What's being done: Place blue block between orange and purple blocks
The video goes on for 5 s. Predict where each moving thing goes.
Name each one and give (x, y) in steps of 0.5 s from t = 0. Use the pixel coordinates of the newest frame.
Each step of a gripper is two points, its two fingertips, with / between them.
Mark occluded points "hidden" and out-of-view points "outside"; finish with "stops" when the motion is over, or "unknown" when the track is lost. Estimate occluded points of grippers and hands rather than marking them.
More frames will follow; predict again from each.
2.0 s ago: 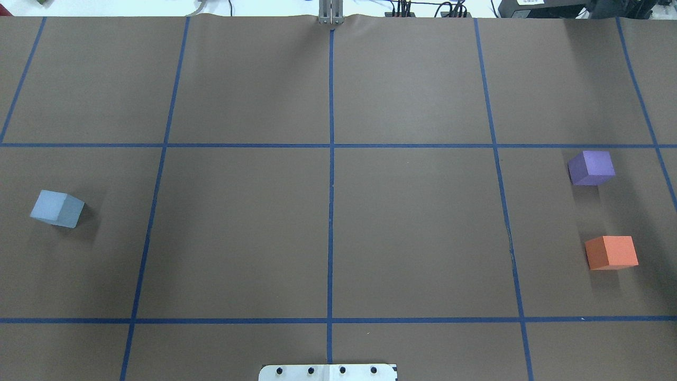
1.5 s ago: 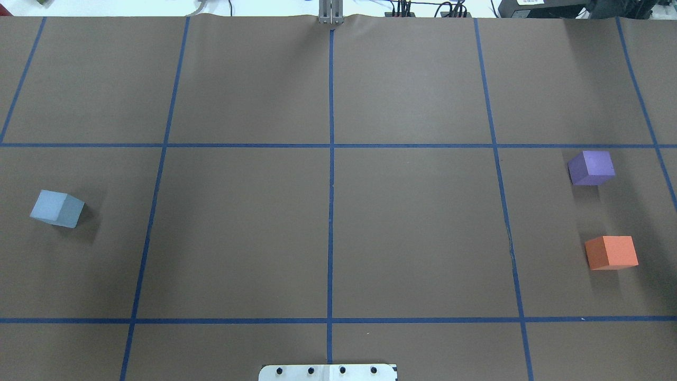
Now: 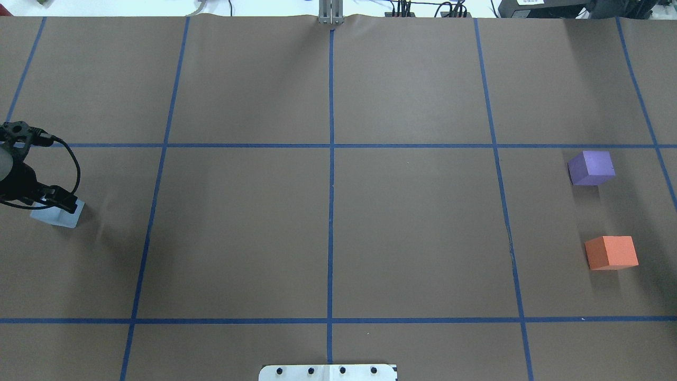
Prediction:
light blue block: (57, 208) (58, 210) (107, 195) (236, 183) (365, 189) (401, 198) stops
robot's left gripper: (35, 202)/(74, 210) (47, 203)/(82, 211) (92, 194)/(115, 197) (231, 182)/(253, 178) (363, 185)/(386, 181) (390, 201)/(421, 196) (394, 181)/(434, 173) (332, 139)/(372, 126) (212, 156)/(253, 147) (189, 162)/(230, 155) (188, 165)/(229, 158)
robot's right gripper: outside outside outside outside outside outside (671, 138)/outside (592, 128)/(622, 133) (455, 152)/(490, 163) (391, 171)/(427, 178) (388, 177)/(423, 181)

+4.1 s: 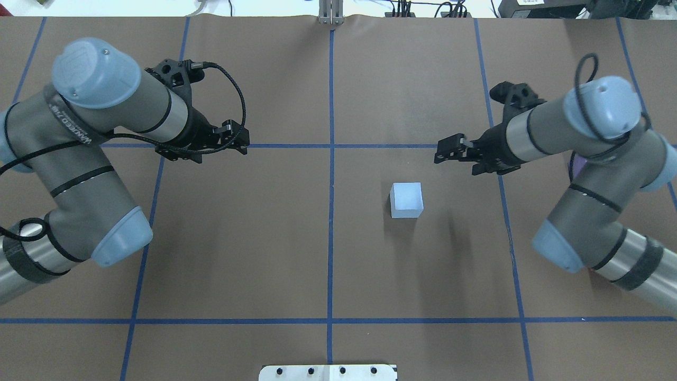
light blue block: (406, 200) (406, 200) (406, 200) (405, 200) (404, 201) (442, 183) (531, 178) (601, 194) (617, 197) (607, 203) (600, 209)
robot's left gripper: (203, 158)/(244, 150) (188, 163)/(229, 156) stops
robot's right gripper: (437, 158)/(472, 169) (389, 171)/(425, 179) (388, 178)/(422, 182) (383, 191)/(417, 191) (388, 195)/(411, 194) (413, 172)/(435, 171) (514, 167)/(537, 167) (598, 187)/(622, 188) (601, 188)/(625, 189) (594, 194)/(617, 195) (584, 201)/(606, 202)

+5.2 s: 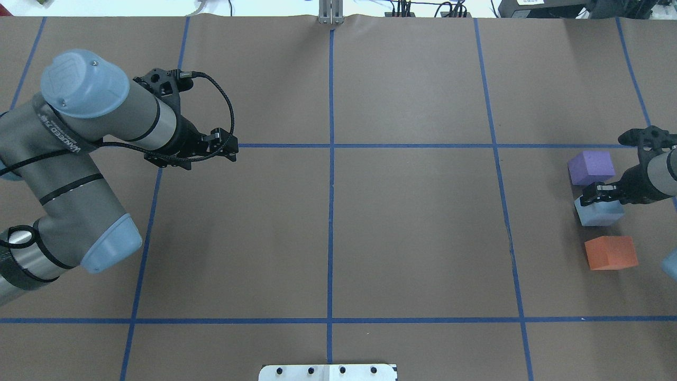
robot's left gripper: (192, 165)/(233, 157) (192, 164)/(233, 157) (193, 164)/(234, 157) (178, 166)/(220, 158) (89, 164)/(133, 164) outside outside outside outside outside outside
robot's right gripper: (584, 201)/(607, 202) (587, 199)/(611, 200) (582, 194)/(619, 196) (623, 179)/(662, 182) outside outside outside outside outside outside outside

